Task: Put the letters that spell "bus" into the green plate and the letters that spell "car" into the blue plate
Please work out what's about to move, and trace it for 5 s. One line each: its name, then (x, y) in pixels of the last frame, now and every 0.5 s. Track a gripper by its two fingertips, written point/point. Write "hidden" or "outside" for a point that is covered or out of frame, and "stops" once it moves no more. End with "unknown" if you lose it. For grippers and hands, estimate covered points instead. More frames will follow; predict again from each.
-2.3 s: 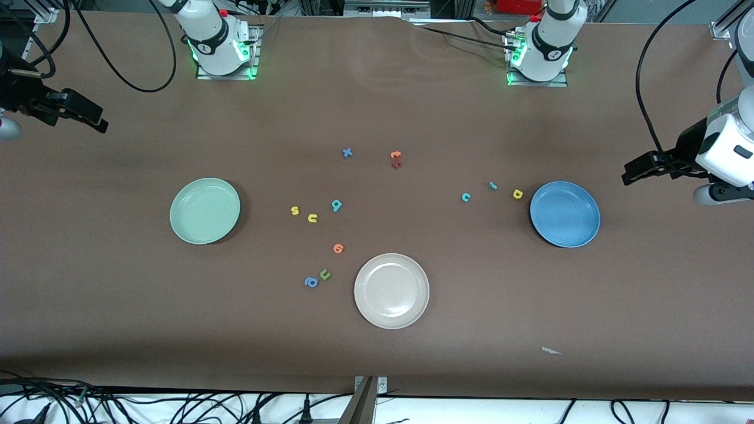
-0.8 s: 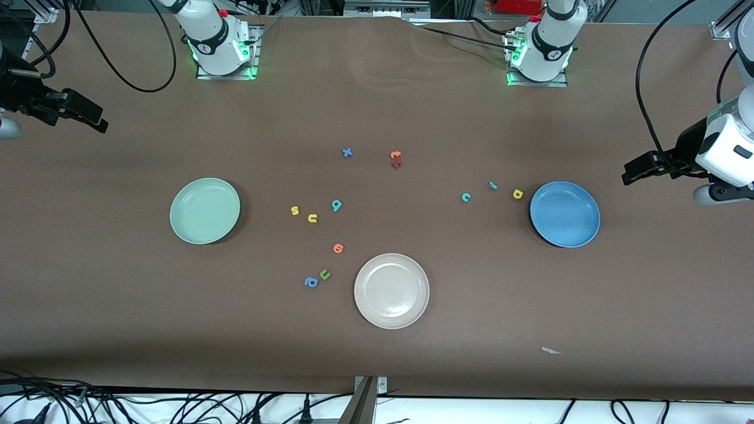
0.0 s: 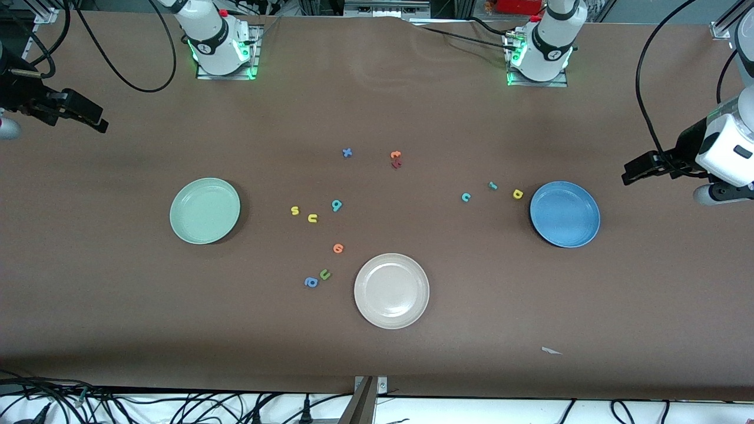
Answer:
robot's left gripper: (625, 180)/(668, 174) (625, 180)/(668, 174) (622, 180)/(665, 173) (580, 185)/(616, 168) (534, 209)/(560, 183) (488, 212)/(506, 184) (465, 214)/(479, 188) (459, 204)/(473, 180) (459, 205)/(470, 185) (459, 204)/(467, 190) (461, 206)/(469, 191)
robot's right gripper: (58, 122)/(104, 128) (60, 122)/(106, 128) (112, 139)/(156, 140) (181, 176)/(221, 174) (243, 202)/(277, 200) (267, 208)/(298, 205) (282, 212)/(300, 209) (285, 214)/(302, 212) (291, 214)/(297, 213) (274, 218)/(281, 217) (214, 218)/(221, 217)

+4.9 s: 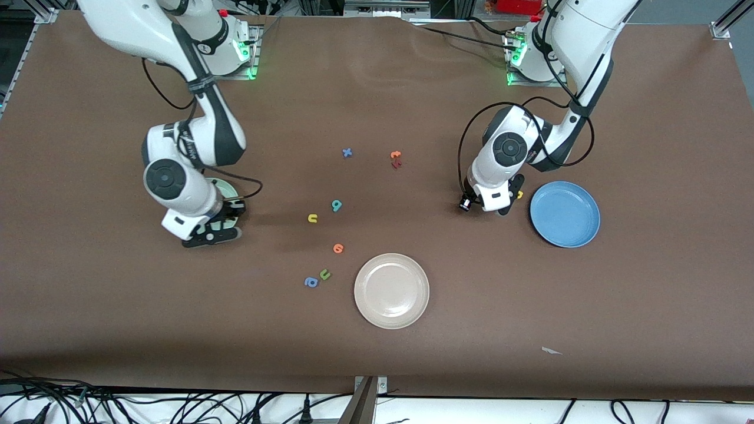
robot's left gripper: (461, 205)/(469, 191) (461, 207)/(468, 193) (461, 206)/(467, 194) (461, 205)/(466, 196) (462, 208)/(465, 201) (468, 216)/(471, 209) (534, 215)/(541, 208) (576, 207)/(584, 203) (558, 212)/(577, 203) (523, 215)/(547, 198) (502, 216)/(514, 190)
robot's right gripper: (224, 219)/(231, 218) (207, 218)/(220, 216) (208, 217)/(241, 215) (263, 208)/(293, 214) (294, 219)/(312, 222) (305, 220)/(321, 222) (307, 220)/(318, 222) (300, 220)/(309, 220) (233, 220)/(243, 219) (202, 208)/(214, 206) (194, 209)/(224, 204)

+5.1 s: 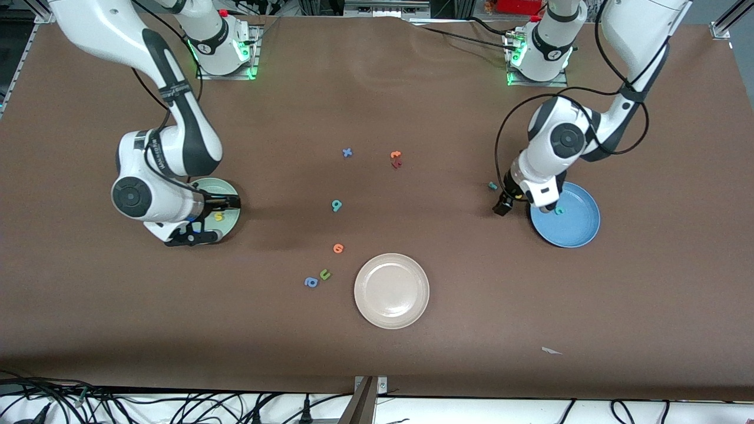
teal letter b: (337, 205) (337, 205) hidden hidden hidden hidden hidden hidden hidden hidden (198, 208)
robot's left gripper: (495, 210)/(505, 184) (490, 196)/(497, 171) (492, 194)/(497, 175) (490, 193)/(495, 174) (488, 192)/(492, 178) (489, 187)/(489, 185) (515, 211)/(516, 208) (554, 208)/(556, 206) (561, 200)/(565, 198) (543, 208)/(560, 192) (524, 210)/(532, 183)
robot's right gripper: (203, 209)/(234, 206) (260, 202)/(291, 209) (308, 196)/(332, 210) (328, 197)/(344, 209) (332, 202)/(343, 210) (334, 204)/(341, 209) (303, 207)/(311, 212) (234, 207)/(243, 209) (183, 202)/(193, 203) (182, 206)/(199, 207) (161, 203)/(196, 205)

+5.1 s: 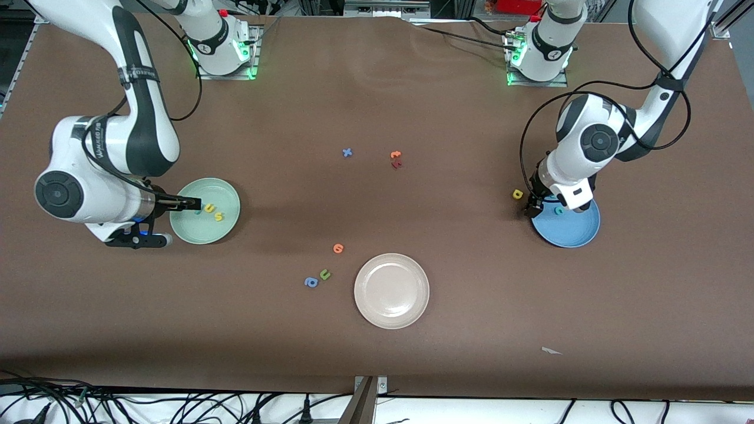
yellow letter a: (517, 194) (517, 194) hidden hidden hidden hidden hidden (515, 210) (515, 210) hidden hidden
robot's left gripper: (524, 210)/(531, 182) (517, 207)/(522, 180) (511, 206)/(517, 179) (513, 206)/(518, 182) (513, 206)/(517, 183) (512, 204)/(514, 189) (512, 203)/(513, 193) (516, 220)/(516, 219) (524, 219)/(524, 215) (518, 217)/(520, 202) (508, 211)/(511, 197)
robot's right gripper: (159, 204)/(195, 205) (137, 192)/(179, 192) (120, 168)/(163, 169) (118, 158)/(160, 161) (55, 134)/(101, 137) (56, 137)/(101, 139) (60, 140)/(106, 141) stops

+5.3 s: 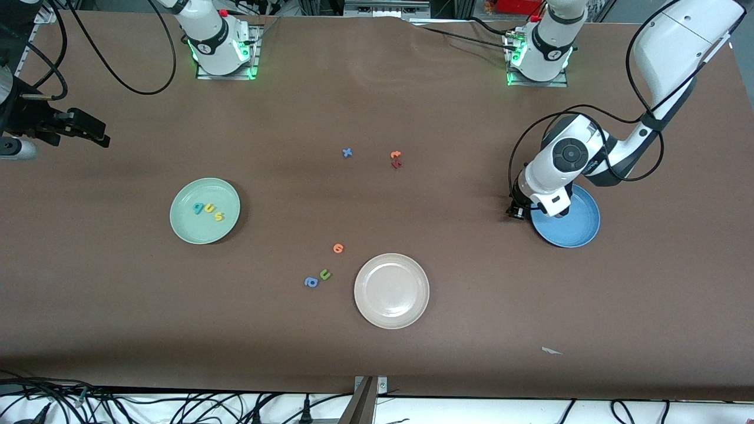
yellow letter a: hidden hidden (515, 210) (515, 210) (527, 214) hidden (571, 203) stops
robot's left gripper: (509, 212)/(511, 197) (512, 214)/(515, 197) (514, 216)/(517, 199) (513, 217)/(515, 202) (517, 222)/(518, 214) (569, 210)/(572, 202) (580, 198)/(586, 189) (596, 222)/(615, 198) (637, 232)/(668, 211) (651, 237)/(688, 222) (630, 209)/(673, 199)

